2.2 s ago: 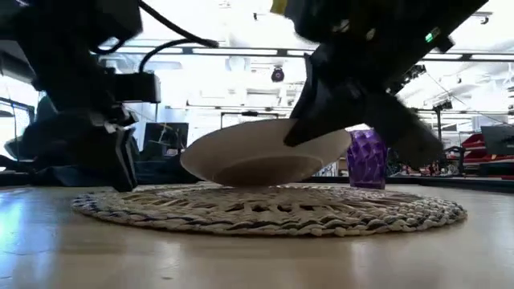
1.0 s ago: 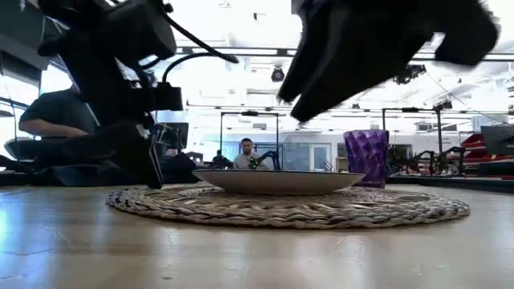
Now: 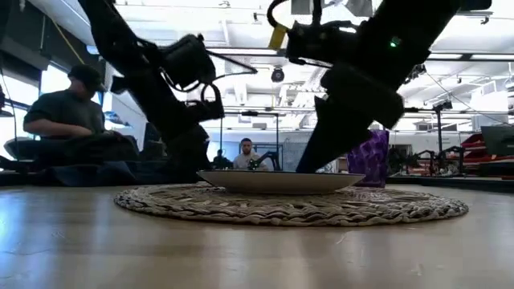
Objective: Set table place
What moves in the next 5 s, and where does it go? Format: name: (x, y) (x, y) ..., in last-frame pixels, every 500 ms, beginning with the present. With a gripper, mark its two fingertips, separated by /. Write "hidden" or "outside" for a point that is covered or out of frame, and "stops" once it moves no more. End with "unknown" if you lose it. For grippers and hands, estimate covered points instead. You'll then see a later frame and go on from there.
dark blue cloth napkin: (119, 172) (119, 172) (119, 172) (119, 172) (119, 172) (119, 172) (119, 172) (119, 172) (125, 169) (131, 167) (137, 161)
left gripper: (197, 183)/(202, 181) (215, 186)/(220, 184) (192, 146)/(196, 144) (172, 121)/(176, 119) (158, 120)/(162, 118) (145, 124)/(149, 122) (137, 146)/(145, 144) (130, 170)/(157, 166) (147, 160)/(167, 157) (165, 151)/(177, 147) (178, 130)/(184, 127)
right gripper: (300, 176)/(296, 173) (308, 176)/(304, 173) (402, 162)/(388, 154) (446, 143)/(428, 132) (417, 116)/(402, 108) (378, 89)/(368, 84) (302, 61)/(297, 57) (283, 65)/(276, 61) (271, 63)/(263, 60) (259, 61)/(249, 59) (244, 62)/(234, 61)

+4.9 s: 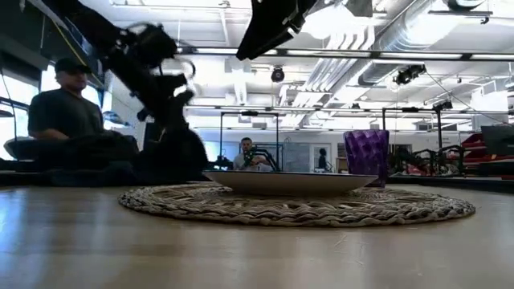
dark blue cloth napkin: (137, 165) (141, 143) (145, 121) (154, 112) (135, 106) (116, 108) (113, 109) (109, 111) (115, 114) (123, 118) (131, 121)
left gripper: (178, 143)/(185, 140) (177, 81)/(182, 78) (175, 19)/(179, 16) outside outside outside outside (133, 0)/(137, 0) (142, 5)/(146, 4) (154, 11)/(158, 9) (166, 17)/(170, 13)
right gripper: (250, 59)/(239, 59) (223, 73)/(215, 70) (196, 86)/(192, 80) (184, 67)/(181, 62) (192, 66)/(189, 61) (170, 47)/(167, 42) (164, 47)/(160, 38) (157, 47)/(154, 34) (165, 56)/(162, 45) (177, 67)/(174, 60) (189, 79)/(186, 74)

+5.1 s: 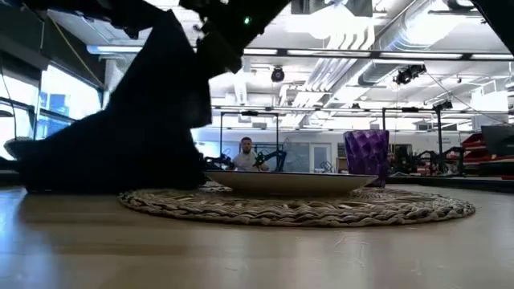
dark blue cloth napkin: (133, 122) (166, 123) (195, 108) (201, 104) (185, 112) (172, 116) (169, 117) (175, 102) (185, 88) (167, 88) (132, 87)
left gripper: (169, 18)/(172, 14) (181, 40)/(185, 36) (187, 23)/(191, 19) (178, 19)/(182, 15) (170, 24)/(174, 20) (167, 22)/(171, 18) (167, 22)/(171, 18) outside outside outside outside
right gripper: (191, 81)/(188, 77) (217, 63)/(213, 60) (245, 49)/(241, 46) (255, 49)/(252, 46) (250, 71)/(247, 69) (234, 116)/(229, 110) (225, 143)/(220, 138) (225, 100)/(222, 97) (231, 42)/(227, 38) (244, 15)/(240, 11) (255, 4)/(251, 1)

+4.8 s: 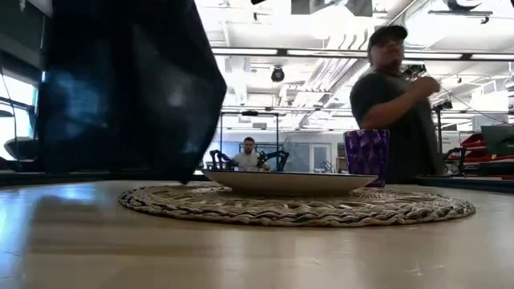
dark blue cloth napkin: (130, 85) (135, 90) (137, 92) (133, 90) (167, 98) (157, 98) (141, 98) (97, 98) (88, 98) (116, 91) (151, 82)
right gripper: (255, 4)/(251, 1) outside outside outside outside outside (215, 29)/(209, 19) (218, 38)/(209, 27) (175, 47)/(165, 31) outside outside

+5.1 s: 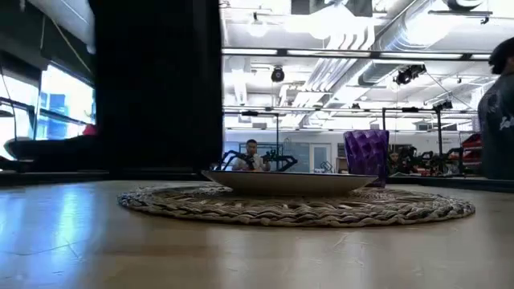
dark blue cloth napkin: (157, 80) (186, 85) (215, 89) (193, 81) (173, 79) (142, 74) (128, 69) (124, 63) (139, 56) (137, 51) (164, 55)
right gripper: outside outside (283, 14)/(281, 9) (274, 67)/(272, 63) (236, 100)/(242, 90) (183, 97)/(194, 87) (164, 52)/(171, 46) (156, 3)/(158, 0) (162, 4)/(165, 0) (164, 1)/(168, 0) (174, 0)/(178, 0)

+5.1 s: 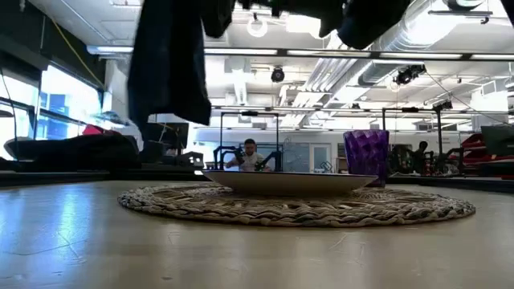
dark blue cloth napkin: (169, 56) (191, 59) (181, 63) (198, 81) (242, 84) (255, 97) (280, 87) (298, 67) (312, 57) (317, 49) (349, 45)
left gripper: outside outside outside outside (186, 18)/(185, 31) (168, 32)/(172, 47) (171, 87)/(178, 101) (168, 104)/(180, 123) (194, 86)/(206, 111) (225, 58)/(238, 85) (246, 35)/(261, 65)
right gripper: (175, 0)/(179, 0) (191, 0)/(195, 0) outside outside outside outside outside outside outside outside outside

